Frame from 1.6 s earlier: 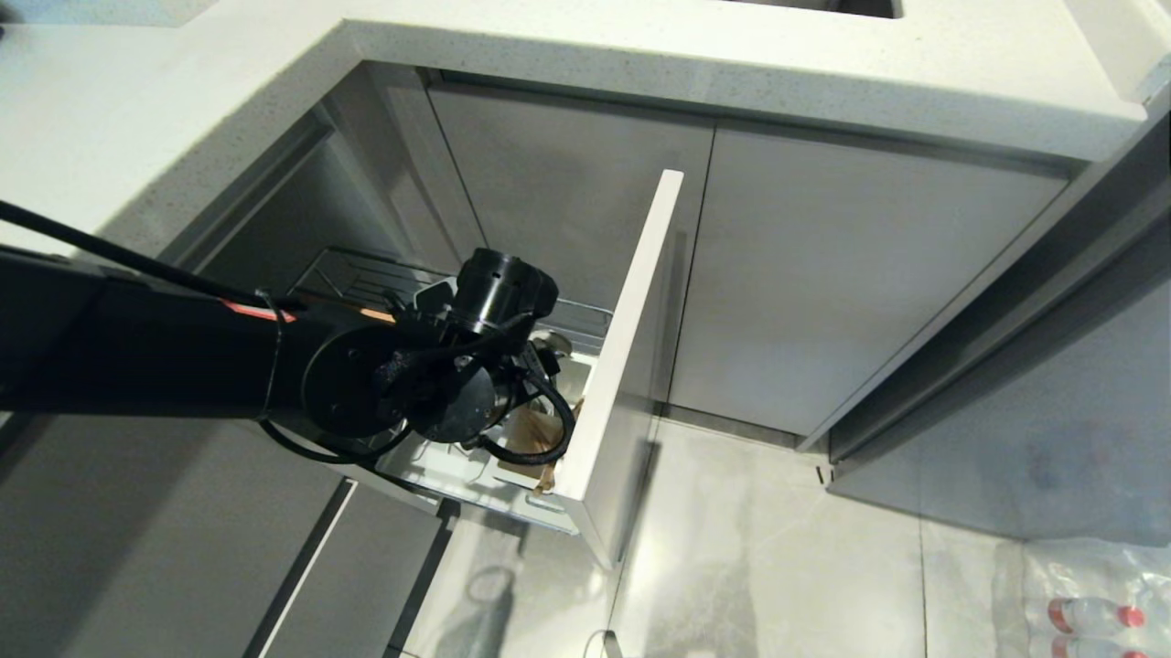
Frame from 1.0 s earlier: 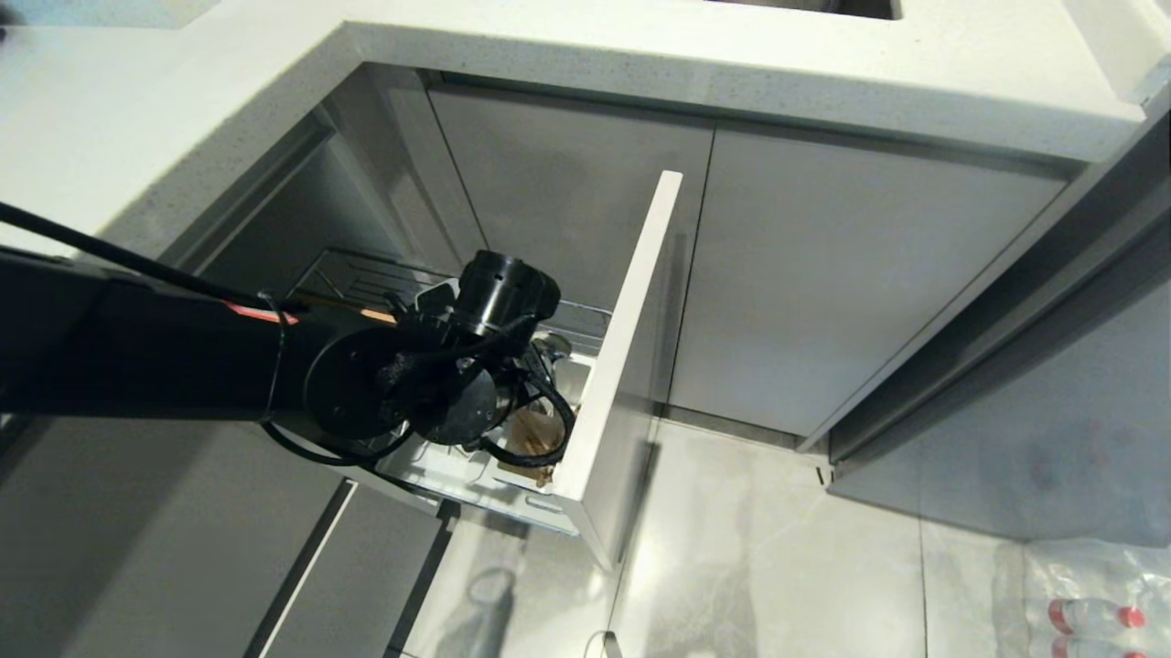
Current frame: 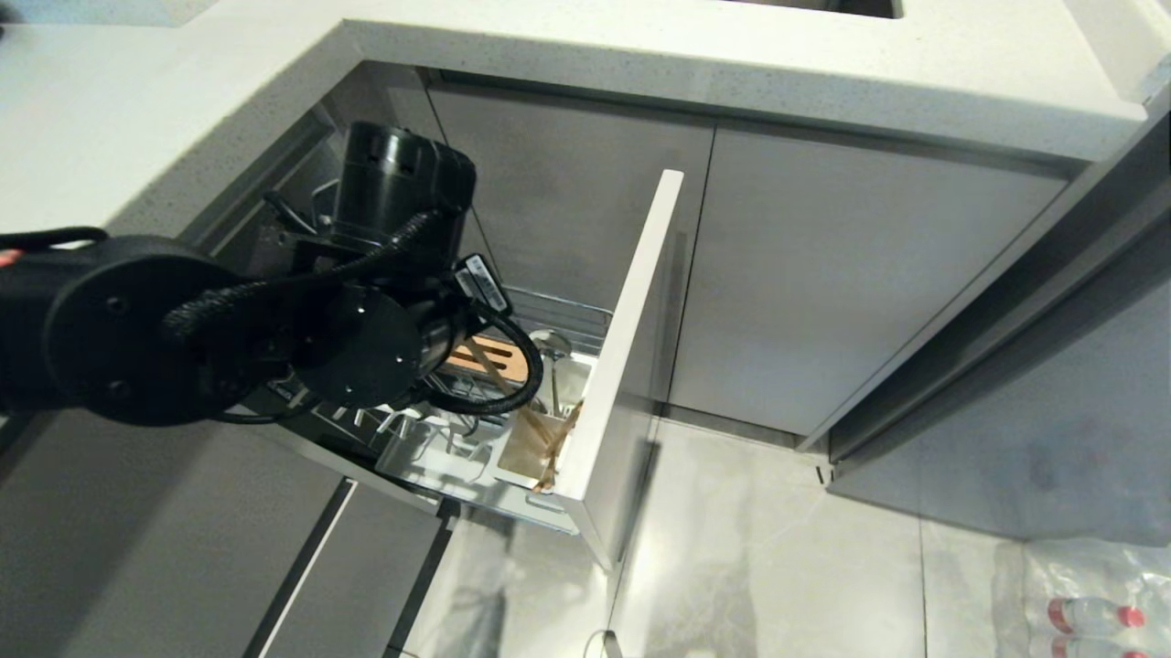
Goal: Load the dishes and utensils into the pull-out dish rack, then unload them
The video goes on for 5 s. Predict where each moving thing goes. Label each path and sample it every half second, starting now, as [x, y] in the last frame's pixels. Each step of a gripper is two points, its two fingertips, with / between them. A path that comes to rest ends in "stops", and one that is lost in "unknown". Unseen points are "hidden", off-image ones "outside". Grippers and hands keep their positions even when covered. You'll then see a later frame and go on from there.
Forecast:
wooden chopstick: [498, 378] [360, 262] [223, 145] [95, 37] hidden hidden hidden hidden hidden hidden hidden
robot's left gripper: [449, 301]/[457, 297] [365, 212]/[374, 206] [232, 103]/[242, 95] outside outside outside outside outside outside outside outside

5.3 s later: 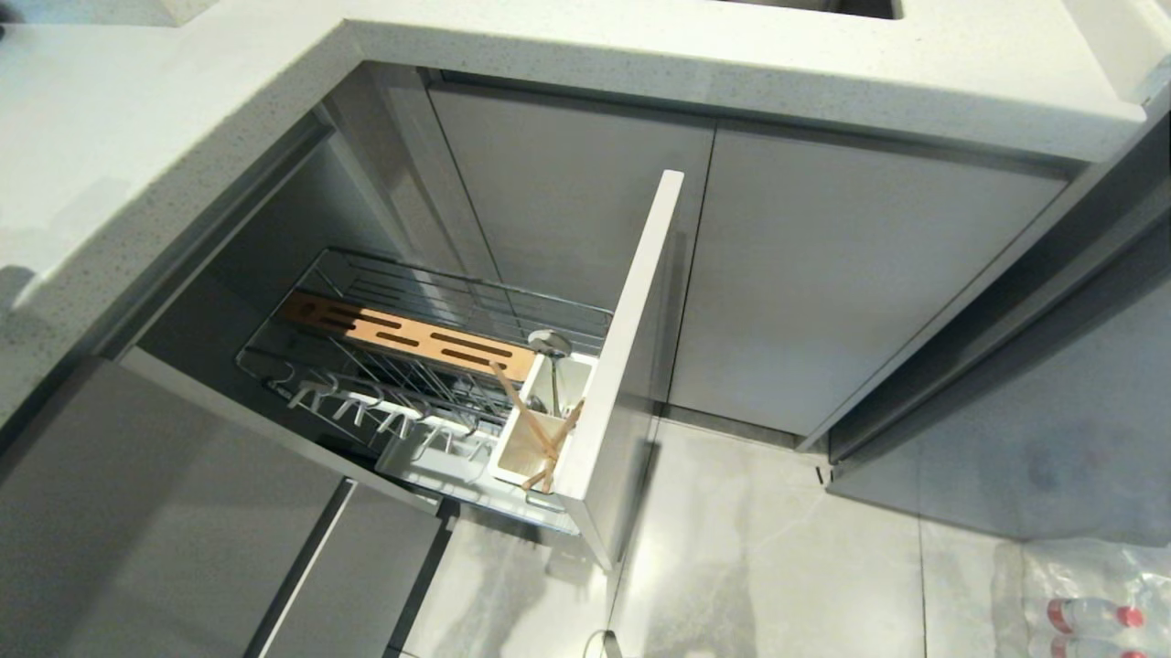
wooden chopstick: hidden hidden [33, 104] [45, 87] [58, 71] [70, 55] stops
robot's left gripper: outside outside outside outside outside outside [254, 218]/[256, 217] [433, 351]/[435, 350] [472, 399]/[503, 386] [454, 414]/[526, 382] [449, 410]/[530, 373]

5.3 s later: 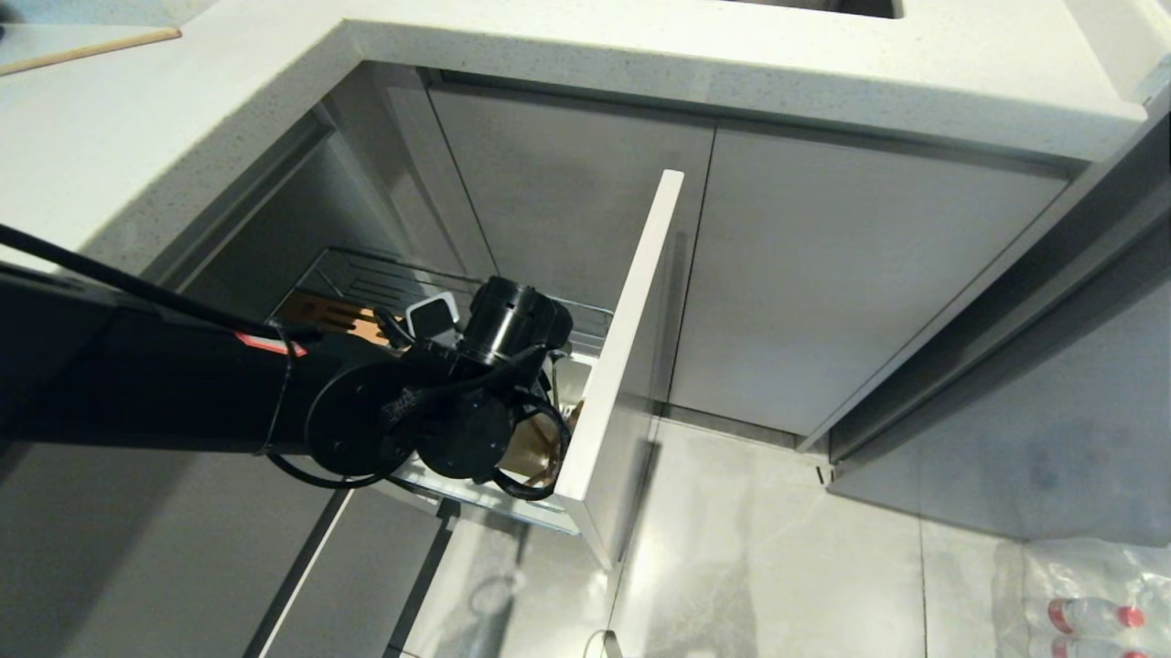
wooden chopstick: [531, 420] [529, 424] [525, 421] [520, 401] [514, 373] [436, 325] [174, 128] hidden hidden hidden hidden
robot's left gripper: [450, 410]/[530, 374] [489, 392]/[496, 389] [489, 391]/[496, 387] [478, 366]/[485, 363] [450, 327]/[458, 324] [342, 227]/[352, 221] outside outside stops

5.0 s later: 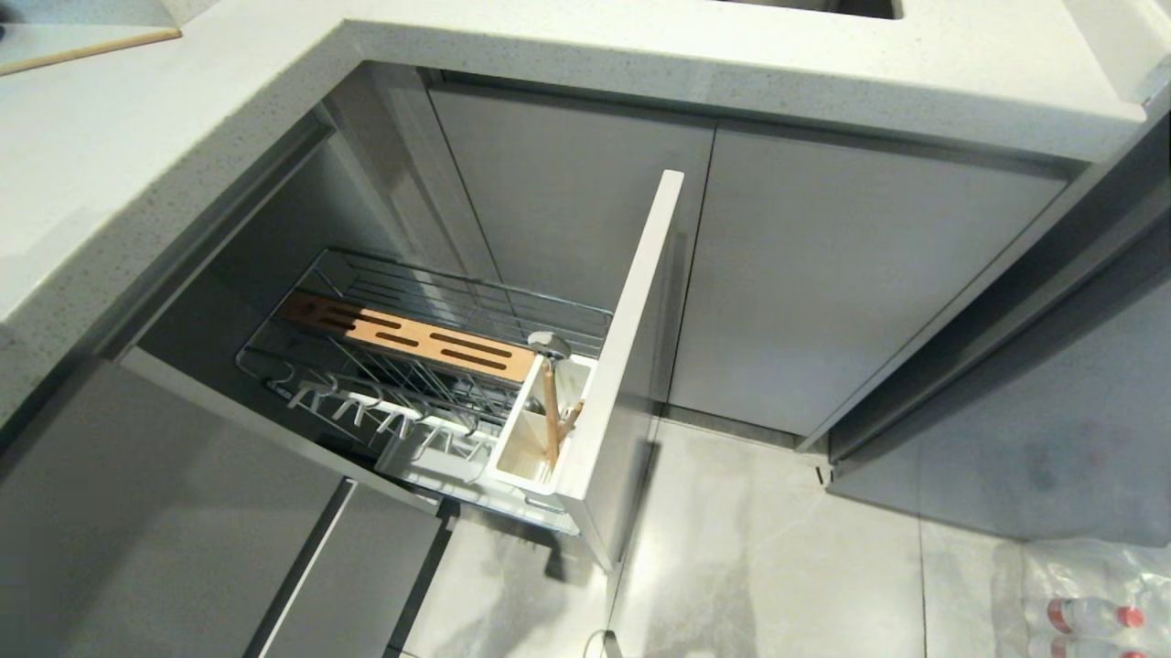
wooden chopstick: hidden hidden hidden hidden hidden hidden hidden hidden hidden [7, 137] [23, 106]

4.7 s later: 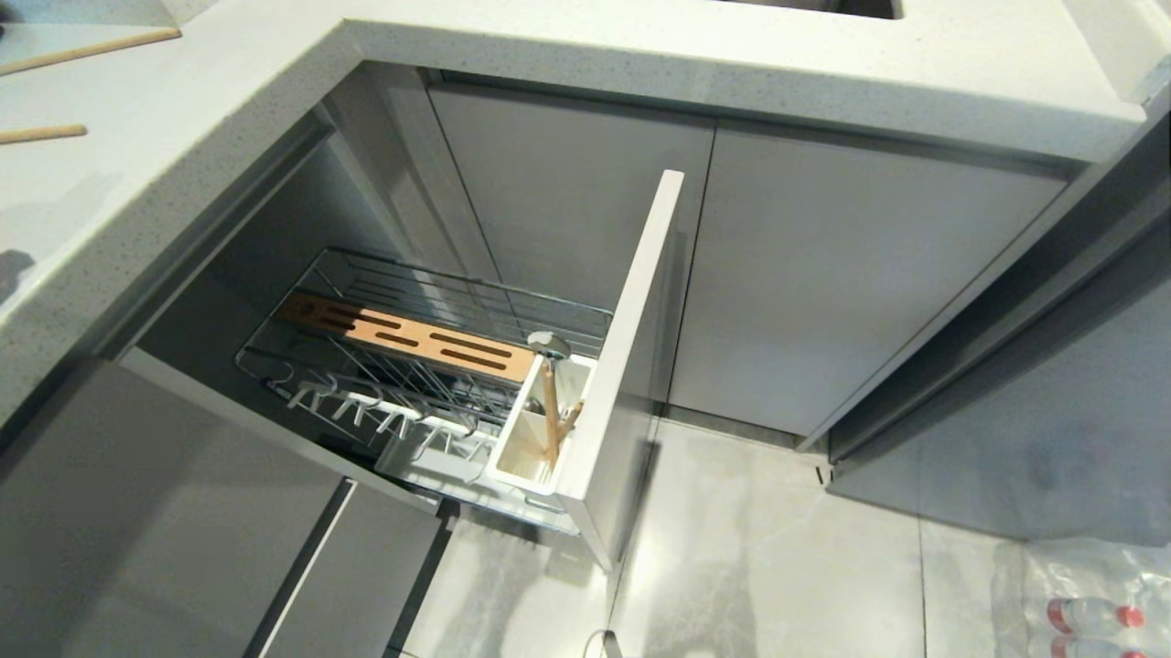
wooden chopstick: [7, 137] [30, 97] [38, 87] [38, 86] hidden hidden [38, 86] stops
robot's left gripper: outside outside outside outside [170, 110]/[171, 108] [440, 271]/[441, 270] [513, 337]/[517, 334] [503, 359]/[553, 320] [507, 375]/[568, 321] [513, 385]/[579, 326] [519, 392]/[586, 331]

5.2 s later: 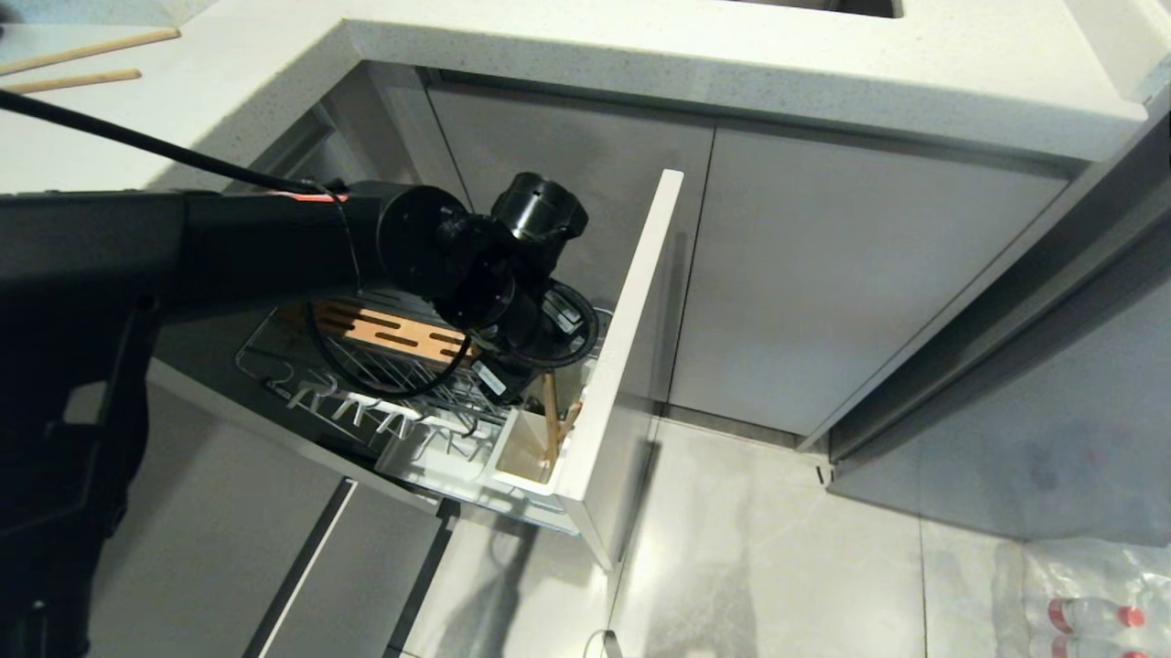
metal spoon: [553, 369] [552, 370] [551, 371] [550, 367] [549, 364] [535, 343] [515, 305] [427, 221] [293, 108] [168, 2] hidden
robot's left gripper: [516, 390]/[582, 329] [512, 388]/[578, 327] [523, 379]/[568, 338] [546, 361]/[549, 359] [547, 353]/[550, 351] [527, 308]/[530, 305] [505, 266]/[508, 263] [464, 203]/[468, 199] [295, 49]/[298, 42] outside outside

